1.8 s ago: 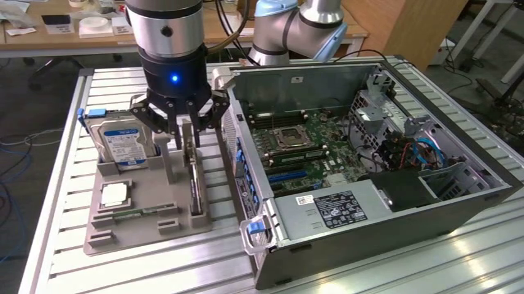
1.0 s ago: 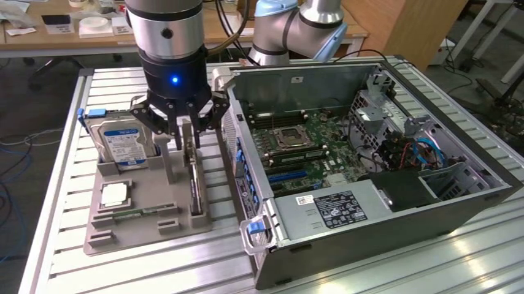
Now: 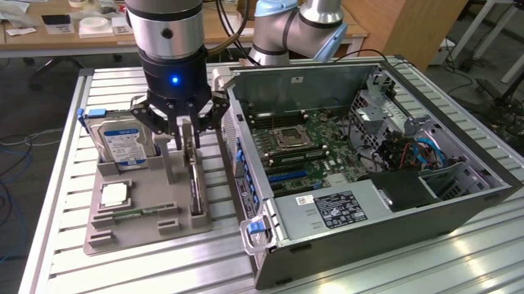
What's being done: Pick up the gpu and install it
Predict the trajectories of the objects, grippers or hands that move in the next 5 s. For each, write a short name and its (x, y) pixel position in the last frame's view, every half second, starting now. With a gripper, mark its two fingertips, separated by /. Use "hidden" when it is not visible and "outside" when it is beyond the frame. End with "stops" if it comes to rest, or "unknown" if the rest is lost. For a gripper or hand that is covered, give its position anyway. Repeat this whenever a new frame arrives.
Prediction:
gripper: (197, 145)/(181, 147) (197, 145)/(181, 147) (197, 148)/(181, 150) (198, 152)/(182, 154) (198, 155)/(183, 157) (198, 157)/(183, 159) (199, 157)/(182, 159) (201, 162)/(182, 165) (201, 165)/(182, 167) (201, 168)/(183, 170) (201, 169)/(183, 171)

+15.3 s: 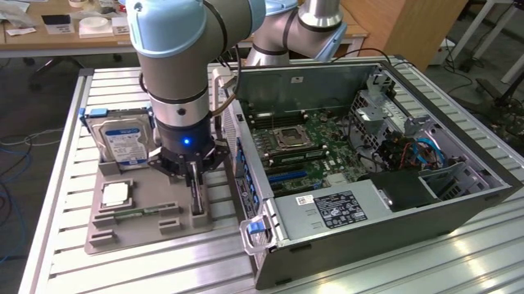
graphics card: (195, 179) (195, 179) (195, 178) (195, 177) (194, 174) (194, 172) (194, 169) (193, 166) (193, 163) stops
gripper: (199, 181)/(190, 183) (199, 181)/(190, 183) (199, 181)/(190, 183) (199, 180)/(190, 181) (199, 176)/(189, 178) (198, 173)/(189, 174) (198, 170)/(188, 172) (198, 167)/(188, 168) (197, 163)/(187, 165) stops

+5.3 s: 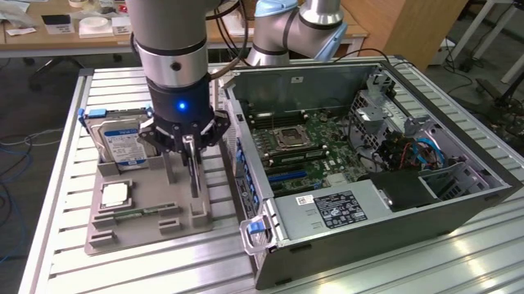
graphics card: (192, 159) (192, 155) (192, 151) (191, 147) (191, 145) (191, 144) (191, 140) (190, 137) (190, 134) (190, 131) (189, 128)
gripper: (197, 160)/(187, 162) (197, 157)/(187, 158) (196, 152)/(186, 154) (196, 149)/(185, 150) (196, 146)/(185, 148) (196, 146)/(185, 148) (196, 145)/(185, 146) (195, 141)/(184, 143) (195, 137)/(184, 139) (194, 132)/(183, 133) (194, 130)/(183, 131)

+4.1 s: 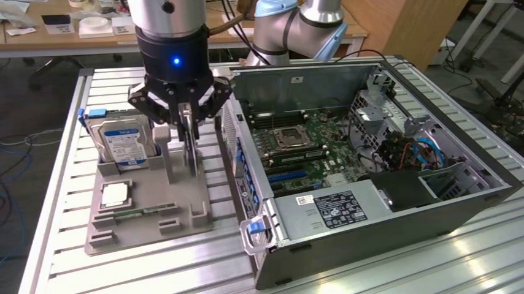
graphics card: (190, 133) (190, 130) (189, 127) (189, 125) (189, 124) (189, 123) (188, 122) (188, 121) (188, 119) (187, 116) (187, 111)
gripper: (195, 136)/(184, 137) (194, 131)/(183, 132) (194, 130)/(183, 131) (194, 129)/(183, 131) (194, 129)/(183, 131) (194, 128)/(182, 130) (194, 126)/(182, 127) (193, 124)/(182, 126) (193, 124)/(182, 125) (193, 120)/(181, 121) (193, 115)/(180, 116)

